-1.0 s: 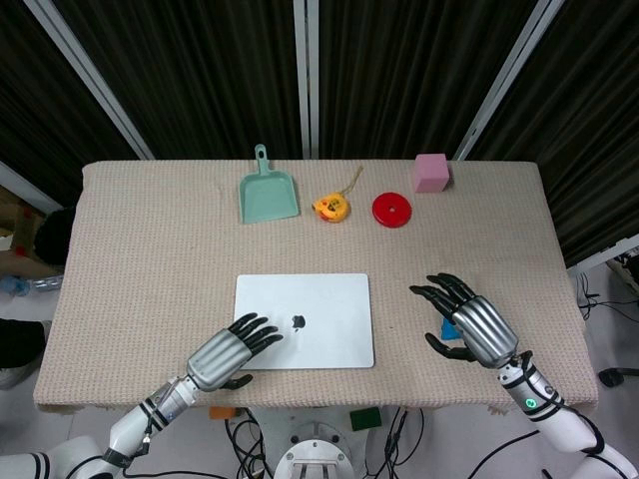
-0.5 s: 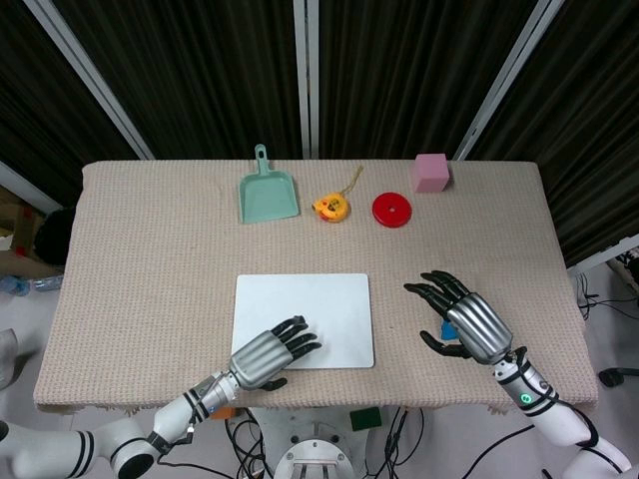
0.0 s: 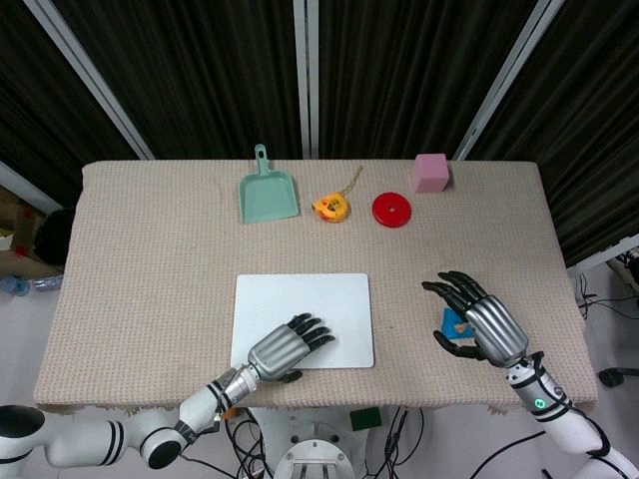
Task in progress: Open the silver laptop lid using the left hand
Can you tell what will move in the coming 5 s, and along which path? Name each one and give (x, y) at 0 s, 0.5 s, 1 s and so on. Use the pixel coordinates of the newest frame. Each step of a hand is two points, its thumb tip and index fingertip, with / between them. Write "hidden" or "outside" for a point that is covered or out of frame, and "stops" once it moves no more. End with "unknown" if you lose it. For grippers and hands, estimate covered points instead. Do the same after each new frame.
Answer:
silver laptop: (304, 321) (301, 314) (299, 298) (301, 287) (303, 281) (303, 279) (303, 275) (305, 268) (308, 262) (314, 260) (317, 254)
left hand: (302, 373)/(335, 338) (299, 363)/(327, 329) (293, 343)/(316, 314) (297, 324)/(315, 292) (301, 312)/(318, 278) (299, 310)/(316, 276) (299, 303)/(316, 271) (300, 289)/(319, 258) (305, 268)/(325, 234) (313, 245)/(334, 209) (316, 219)/(336, 184)
right hand: (434, 332)/(421, 284) (434, 333)/(422, 285) (428, 340)/(413, 292) (421, 367)/(399, 325) (412, 372)/(387, 330) (386, 364)/(359, 325) (363, 362)/(336, 326) (354, 361)/(327, 325) (355, 355)/(330, 319) (357, 349)/(334, 312) (357, 345)/(334, 307)

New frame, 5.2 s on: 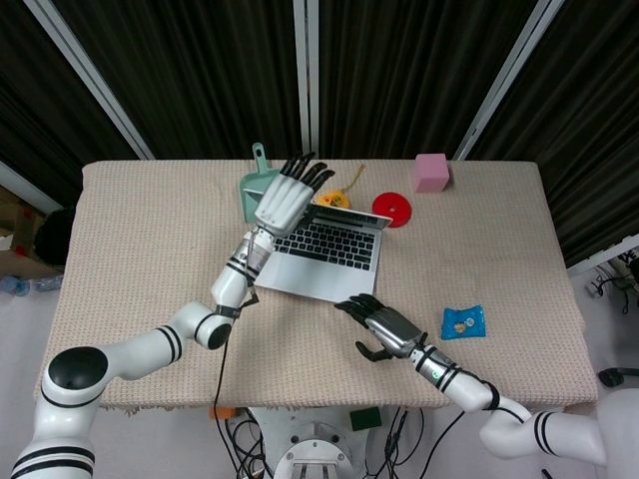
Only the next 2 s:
silver laptop: (318, 250) (319, 241) (319, 237) (318, 240) (316, 243)
left hand: (316, 209)/(334, 173) (308, 185)/(326, 150) (302, 172)/(318, 139) (295, 171)/(312, 136) (258, 194)/(278, 165)
right hand: (356, 343)/(334, 305) (355, 340)/(333, 305) (356, 341)/(334, 306) (367, 337)/(345, 301) (414, 331)/(393, 288)

